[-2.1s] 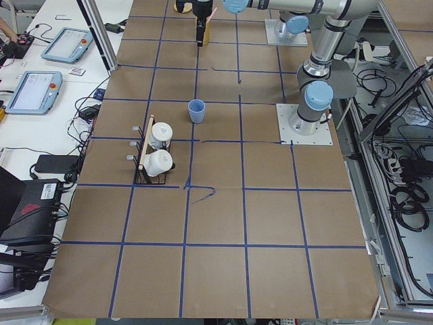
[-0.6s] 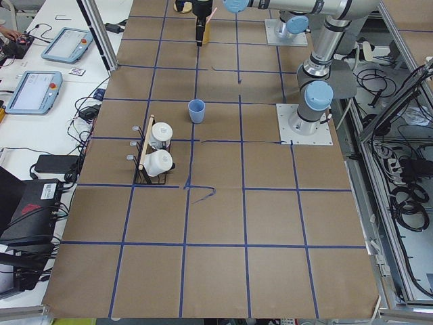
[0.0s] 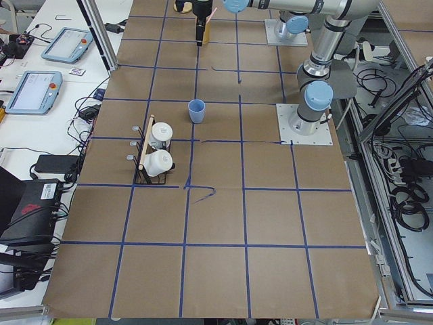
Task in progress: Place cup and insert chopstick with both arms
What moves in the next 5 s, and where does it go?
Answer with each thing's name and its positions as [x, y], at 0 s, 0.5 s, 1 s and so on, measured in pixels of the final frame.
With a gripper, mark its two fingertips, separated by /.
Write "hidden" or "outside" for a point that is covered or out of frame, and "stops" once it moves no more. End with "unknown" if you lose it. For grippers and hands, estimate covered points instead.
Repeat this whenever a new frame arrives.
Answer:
light blue cup: [197, 111] [197, 111] [197, 111] [197, 111] [197, 111] [197, 111] [198, 112] [199, 112] [200, 103] [200, 88] [201, 73]
robot's left gripper: [200, 47]/[201, 33] [200, 47]/[201, 33] [200, 47]/[201, 33] [200, 48]/[202, 34] [200, 52]/[201, 38] [199, 83]/[200, 71] [202, 103]/[204, 91] [202, 105]/[203, 101] [201, 104]/[201, 103] [197, 87]/[197, 87] [200, 64]/[200, 63]
robot's right gripper: outside outside outside outside outside outside outside outside outside outside [209, 6]/outside

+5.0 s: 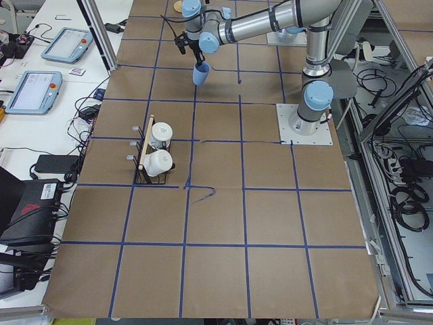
light blue cup: [201, 74] [200, 68] [200, 62] stops
robot's left gripper: [200, 66]/[200, 65] [199, 54]/[199, 54] [199, 53]/[198, 51] [194, 50]/[187, 41] [186, 37]/[179, 24] [193, 31]/[189, 17] [202, 47]/[203, 33] [200, 56]/[203, 42] [198, 56]/[199, 42] stops
robot's right gripper: [208, 5]/outside [211, 11]/[213, 2] [212, 16]/[214, 8] [214, 17]/[215, 12] [215, 17]/[216, 14] [217, 17]/[217, 14] [216, 12]/[217, 12] outside outside outside [218, 15]/[219, 14]

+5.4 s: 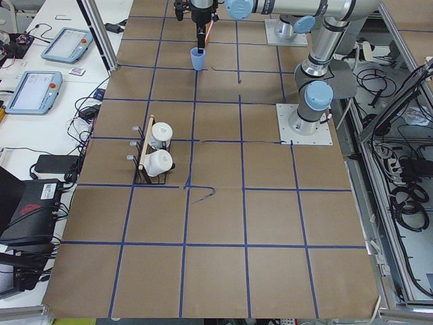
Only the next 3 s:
pink chopstick: [208, 33] [207, 37] [206, 45] [206, 51] stops
robot's right gripper: [217, 23]/[218, 23] [216, 29]/[217, 28] [206, 21]/[214, 14] outside outside outside outside

